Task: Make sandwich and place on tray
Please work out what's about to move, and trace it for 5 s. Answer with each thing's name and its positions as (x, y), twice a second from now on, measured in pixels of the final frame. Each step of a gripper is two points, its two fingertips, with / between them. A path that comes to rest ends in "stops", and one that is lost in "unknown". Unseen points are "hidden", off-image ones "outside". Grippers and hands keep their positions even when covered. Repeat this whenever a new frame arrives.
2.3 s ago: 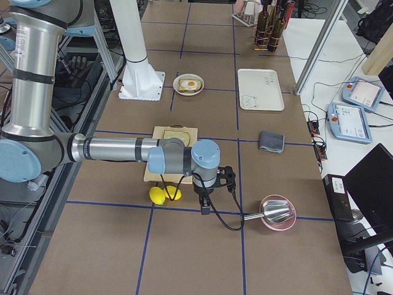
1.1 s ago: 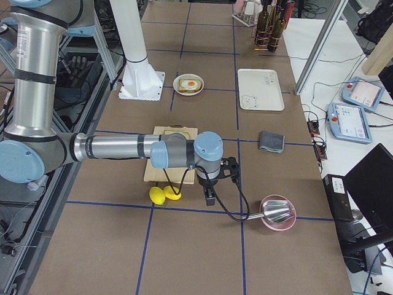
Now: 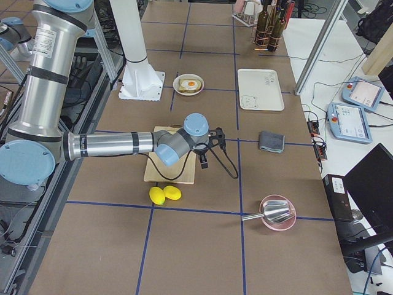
plain bread slice: (176, 138) (176, 138) (176, 138) (176, 138) (176, 138) (176, 138) (176, 138) (177, 135) (177, 128) (178, 121) (187, 100)
robot's right gripper: (200, 147)/(204, 164) (188, 143)/(188, 159) (182, 143)/(182, 156) (179, 139)/(179, 149) (178, 142)/(178, 149) (177, 143)/(177, 149) (176, 143)/(176, 149) (176, 145)/(176, 147) (176, 144)/(176, 145) (178, 129)/(178, 130) (186, 108)/(187, 109)

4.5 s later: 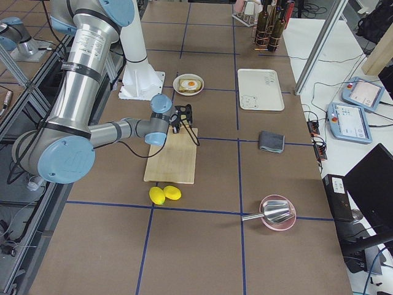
plain bread slice: (178, 120) (188, 98) (191, 86) (191, 79) stops
robot's left gripper: outside outside outside outside outside outside outside outside outside outside (228, 5)/(223, 9)
robot's right gripper: (178, 128)/(178, 129) (187, 107)/(187, 107) (193, 85)/(193, 86) (191, 82)/(191, 83) (190, 84)/(190, 84) (190, 84)/(190, 86) (196, 82)/(196, 94) (215, 94)/(217, 107) (227, 126)/(235, 139) (212, 166)/(222, 184) (200, 181)/(206, 201)

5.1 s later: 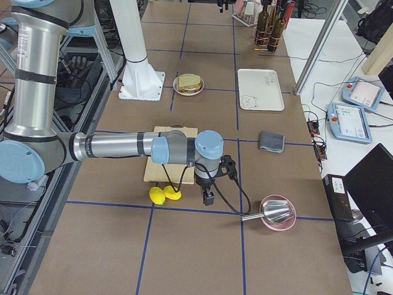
plain bread slice: (189, 81) (189, 81) (189, 81) (189, 81) (189, 81) (189, 80) (194, 77) (201, 74) (223, 70) (236, 74) (250, 78)
white plate with egg toast: (189, 85) (189, 85) (189, 85) (189, 85) (189, 85) (189, 85) (193, 81) (200, 78) (222, 74) (236, 77) (251, 81)
robot's left gripper: (226, 10)/(221, 13) (215, 35)/(212, 37) (205, 54)/(203, 57) (196, 67)/(196, 70) (191, 74)/(190, 77) (190, 77)/(190, 78) (190, 77)/(190, 77) (199, 71)/(199, 71) (219, 66)/(219, 66) (244, 68)/(244, 68) (257, 72)/(257, 72)

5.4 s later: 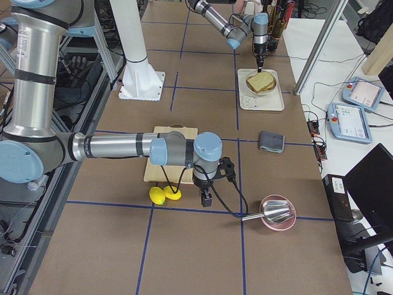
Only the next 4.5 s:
robot's left gripper: (258, 74)/(258, 74) (257, 74)/(258, 76) (258, 68)/(260, 73) (251, 51)/(251, 55) (243, 24)/(240, 29) (231, 3)/(227, 9) outside/(215, 4) outside/(211, 1) outside outside

